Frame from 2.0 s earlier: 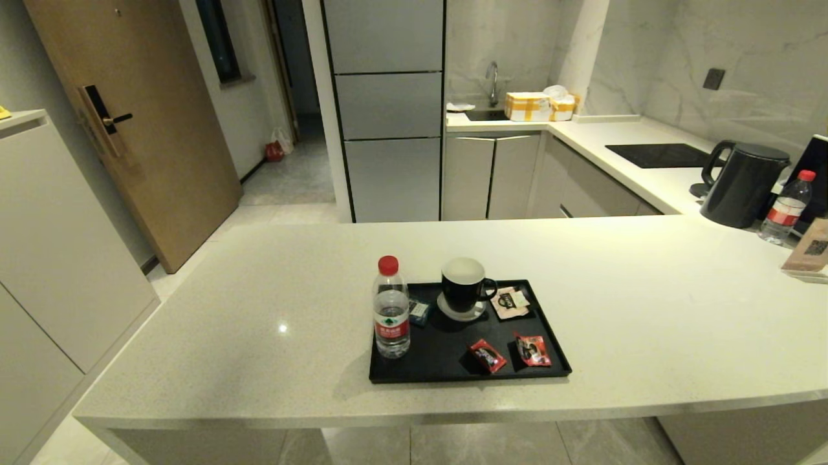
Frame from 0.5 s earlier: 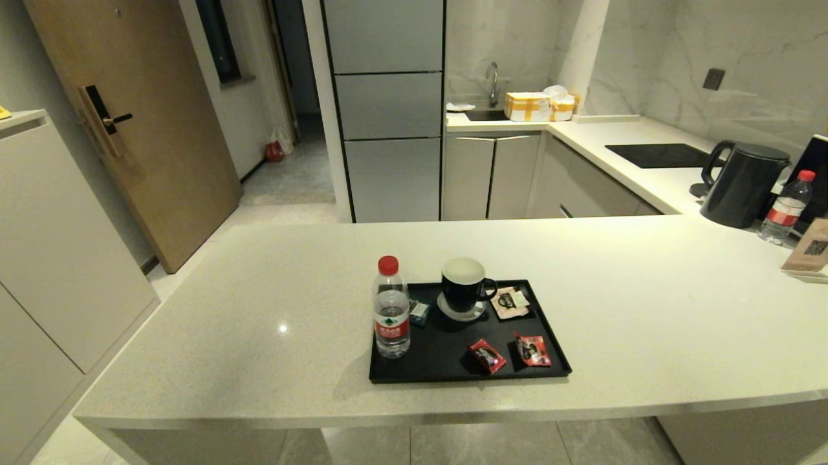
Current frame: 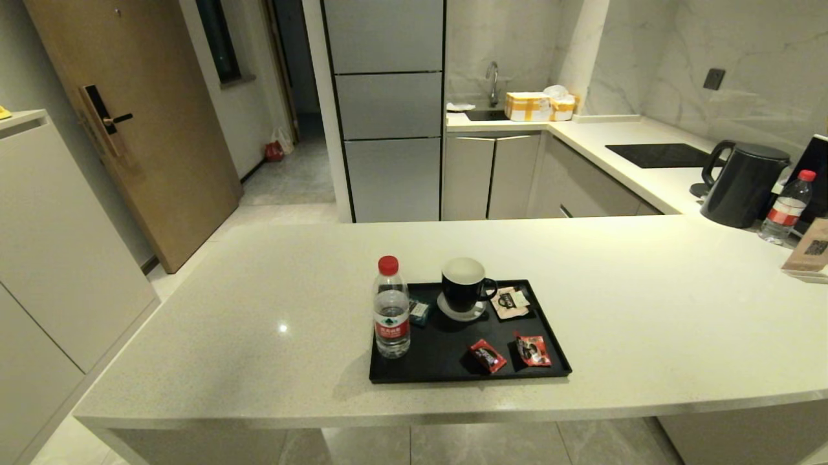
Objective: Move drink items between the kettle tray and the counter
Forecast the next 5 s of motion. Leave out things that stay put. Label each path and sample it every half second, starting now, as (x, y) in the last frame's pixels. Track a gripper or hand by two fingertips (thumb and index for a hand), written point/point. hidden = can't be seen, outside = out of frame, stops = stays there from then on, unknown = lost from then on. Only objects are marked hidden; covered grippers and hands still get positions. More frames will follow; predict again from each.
red drink sachet: (533, 350) (533, 350) (533, 350) (533, 350) (533, 350) (533, 350) (533, 350) (534, 350) (536, 350) (556, 334) (629, 338)
robot's right gripper: outside outside (776, 312)/(778, 312) (604, 340)/(606, 341) (531, 342)/(538, 343) (516, 340)/(551, 340) (509, 345)/(558, 344) (498, 342)/(548, 341) (519, 340)/(533, 340) (539, 327)/(541, 327) (628, 321)/(636, 324)

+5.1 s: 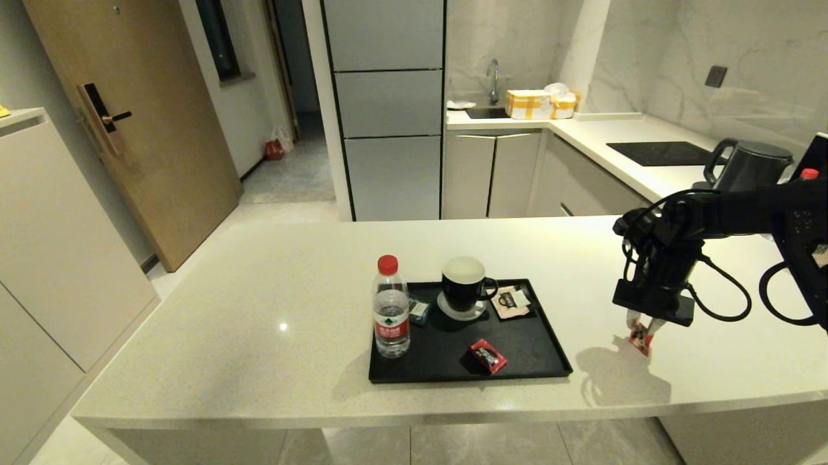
red drink sachet: (640, 340) (616, 330) (610, 330) stops
robot's right gripper: (626, 322)/(640, 326) (607, 314)/(649, 329) (597, 311)/(649, 331) (577, 290)/(627, 316) (583, 290)/(617, 305) (543, 316)/(545, 316) (515, 347)/(517, 346) (472, 338)/(496, 331) (460, 350)/(498, 338) (462, 356)/(493, 345) (480, 349)/(481, 349)

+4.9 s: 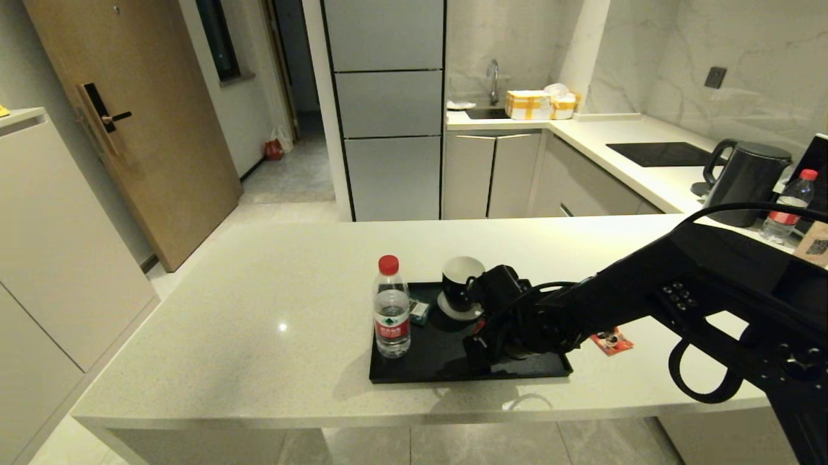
red drink sachet: (485, 350) hidden hidden (673, 319) (669, 332) stops
robot's right gripper: (478, 351)/(480, 351) (524, 320)/(526, 320) (631, 304)/(633, 305) (656, 315)/(676, 322) (628, 295)/(670, 314) (605, 276)/(647, 292) (635, 274)/(637, 274) outside outside outside outside

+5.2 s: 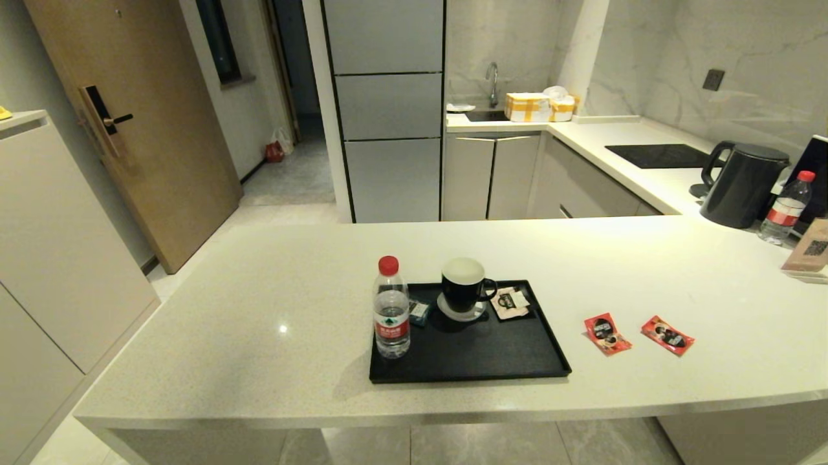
hand on the left: outside outside outside (216, 14)/(223, 14) (150, 10)/(160, 9) (85, 5)/(96, 4) outside outside outside outside outside
hand on the right: outside (291, 57)/(285, 59) (254, 61)/(247, 64) (212, 65)/(205, 69) (148, 76)/(139, 81) (85, 87)/(73, 93) outside outside outside outside outside

